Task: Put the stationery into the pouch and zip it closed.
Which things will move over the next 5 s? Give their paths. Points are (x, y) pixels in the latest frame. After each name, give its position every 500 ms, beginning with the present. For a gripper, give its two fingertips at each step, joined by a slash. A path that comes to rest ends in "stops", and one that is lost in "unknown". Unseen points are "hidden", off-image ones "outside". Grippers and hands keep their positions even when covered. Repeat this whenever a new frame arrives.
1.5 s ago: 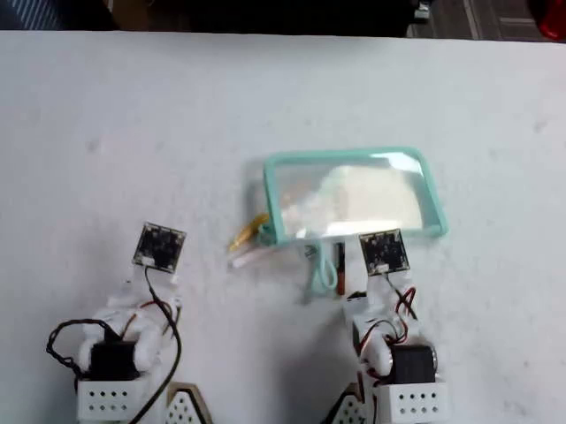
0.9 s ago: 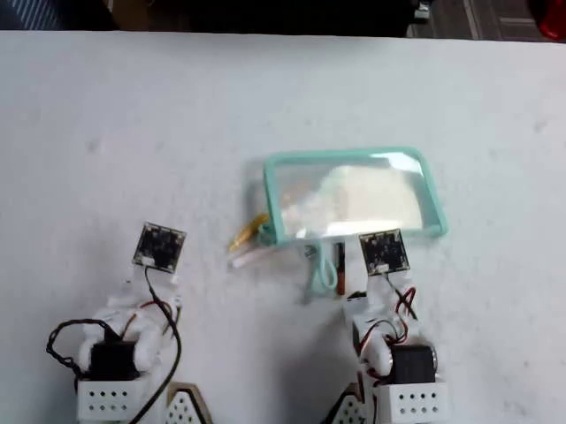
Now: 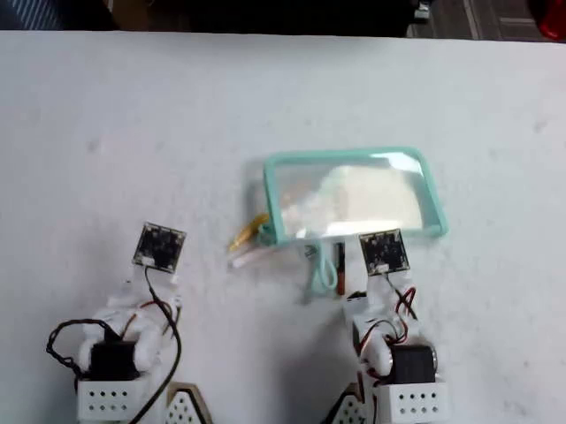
left gripper: (157, 268)/(162, 269) (157, 268)/(162, 269) (157, 268)/(162, 269) (157, 268)/(162, 269) (157, 268)/(162, 269) (157, 268)/(162, 269) (157, 268)/(162, 269) (126, 239)/(132, 240) (120, 198)/(125, 198) (150, 199)/(155, 200) (141, 205)/(145, 205)
right gripper: (369, 268)/(375, 267) (369, 268)/(375, 267) (369, 268)/(375, 267) (365, 268)/(371, 266) (352, 255)/(358, 253) (335, 230)/(341, 228) (296, 223)/(314, 211) (321, 214)/(336, 206) (361, 203)/(375, 199) (365, 203)/(378, 200) (335, 221)/(348, 215)

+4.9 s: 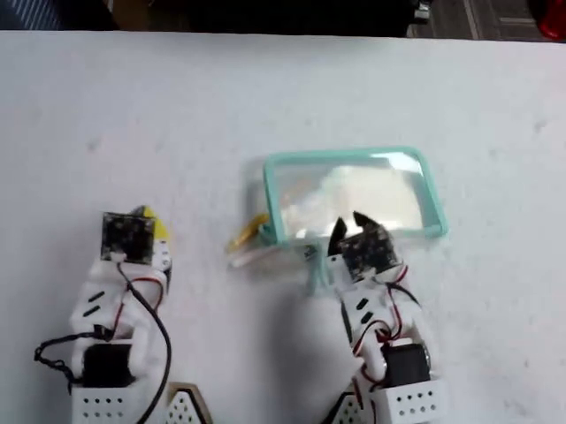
clear pouch with teal trim: (354, 196) (354, 196) (354, 196) (354, 196) (354, 196) (364, 192) (369, 190) stops
left gripper: (143, 206)/(148, 206) (130, 201)/(134, 201) (111, 198)/(115, 199) stops
right gripper: (341, 216)/(354, 211) (311, 241)/(323, 231) (285, 248)/(293, 235) (258, 240)/(264, 222) (268, 249)/(270, 226) (280, 242)/(282, 223) (283, 231)/(286, 212) (283, 219)/(288, 200) (278, 238)/(281, 212) (283, 228)/(284, 203) (282, 226)/(284, 203)

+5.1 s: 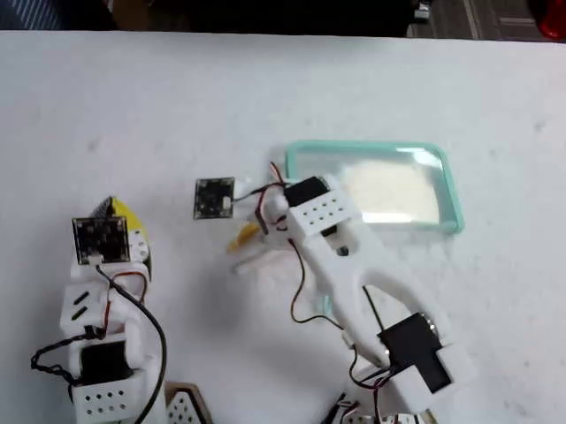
clear pouch with teal trim: (372, 187) (372, 187) (373, 187) (370, 178) (353, 175) (341, 179) (332, 205) (294, 206) (275, 220) (265, 223) (250, 237)
left gripper: (111, 196)/(115, 196) (111, 196)/(115, 196) (111, 196)/(115, 196) (111, 196)/(115, 196) (113, 196)/(118, 196) (123, 195)/(130, 196) (161, 195)/(181, 202) (200, 200)/(242, 219) (223, 217)/(265, 253) (214, 207)/(254, 238) (215, 215)/(265, 231)
right gripper: (282, 225)/(284, 203) (282, 222)/(283, 212) (288, 216)/(289, 210) (287, 188)/(289, 182) (293, 149)/(298, 142) (300, 122)/(308, 114) (304, 134)/(313, 127) (277, 126)/(286, 121) (227, 167)/(236, 160) (226, 180)/(235, 173) (210, 205)/(218, 196)

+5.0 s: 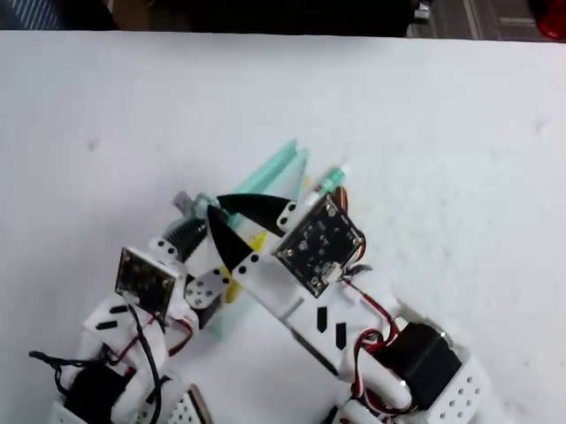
clear pouch with teal trim: (250, 237) (255, 234) (258, 230) (260, 225) (263, 221) (264, 217) (266, 214) (257, 211) (210, 199) (184, 187) (185, 181)
left gripper: (215, 215)/(265, 231) (223, 219)/(256, 228) (227, 221)/(252, 227) (229, 222)/(253, 227) (230, 223)/(253, 227) (231, 223)/(253, 228) (231, 224)/(254, 229) (223, 221)/(245, 227) (180, 207)/(204, 208) (157, 193)/(184, 192) (160, 183)/(190, 182)
right gripper: (210, 205)/(218, 196) (208, 195)/(216, 188) (221, 182)/(228, 174) (244, 166)/(251, 158) (266, 151)/(274, 143) (288, 138)/(296, 130) (310, 125)/(319, 118) (343, 137)/(383, 121) (379, 161)/(411, 149) (373, 179)/(390, 174) (342, 194)/(365, 190)

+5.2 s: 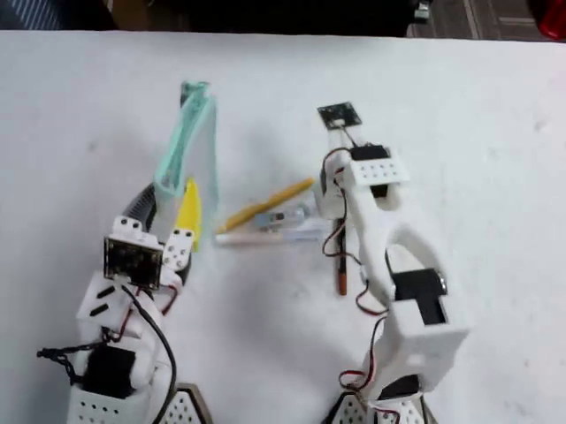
clear pouch with teal trim: (186, 178) (184, 190) (186, 196) (187, 195) (189, 193) (189, 192) (189, 192) (189, 192) (189, 192) (181, 193) (170, 194)
brown and black pen: (341, 240) (343, 239) (356, 235) (366, 181) (314, 132) (226, 121) (168, 129) (157, 141) (163, 152) hidden hidden
left gripper: (162, 179)/(192, 178) (164, 199)/(200, 198) (166, 208)/(204, 209) (166, 207)/(205, 208) (167, 204)/(206, 204) (168, 202)/(207, 202) (168, 202)/(207, 202) (168, 202)/(207, 202) (168, 202)/(207, 203) (156, 202)/(197, 200) (137, 201)/(182, 196)
right gripper: (329, 200)/(356, 196) (337, 205)/(349, 203) (348, 199)/(356, 198) (357, 140)/(367, 137) (300, 93)/(316, 85) (204, 89)/(223, 75) (140, 104)/(157, 88) (130, 121)/(145, 105) (162, 127)/(190, 102) (226, 151)/(269, 116) (264, 199)/(296, 172)

